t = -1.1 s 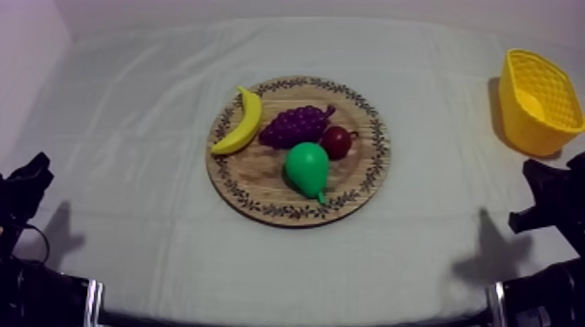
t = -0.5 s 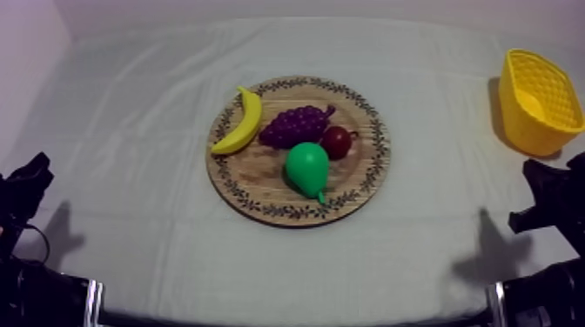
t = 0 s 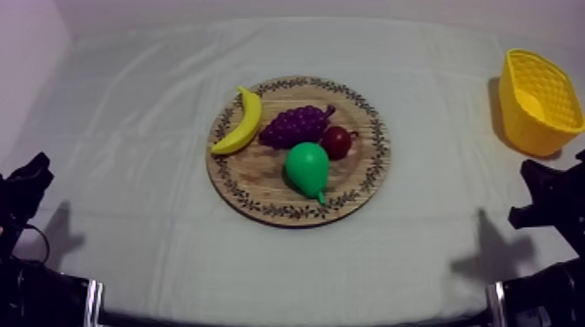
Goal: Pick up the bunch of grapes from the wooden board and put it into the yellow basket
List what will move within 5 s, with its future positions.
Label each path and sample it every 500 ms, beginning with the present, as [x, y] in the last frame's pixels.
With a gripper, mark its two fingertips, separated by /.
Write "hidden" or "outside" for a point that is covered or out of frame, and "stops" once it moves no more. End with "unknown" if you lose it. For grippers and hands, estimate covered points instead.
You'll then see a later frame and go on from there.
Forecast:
purple bunch of grapes: [296, 127] [296, 127] [296, 127] [296, 127] [296, 127] [296, 127] [296, 127] [295, 127] [302, 116] [384, 83] [467, 49]
robot's right gripper: [536, 172]/[536, 172] [547, 153]/[547, 152] [555, 49]/[557, 48] outside [373, 19]/[375, 17] [318, 87]/[337, 39] [296, 114]/[316, 70] [299, 141]/[317, 99] [313, 132]/[327, 99] [375, 69]/[399, 41] [461, 32]/[494, 22]

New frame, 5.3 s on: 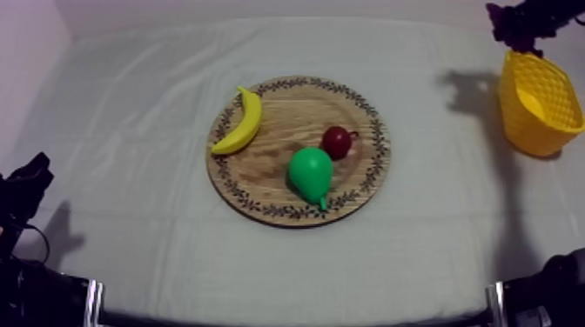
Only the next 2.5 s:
purple bunch of grapes: [516, 29] [522, 67] [527, 99] [527, 107] stops
robot's right gripper: [506, 42]/[538, 40] [535, 67]/[572, 72] [542, 61]/[583, 66] [549, 83]/outside [557, 146]/[562, 145] [542, 170]/[543, 170]

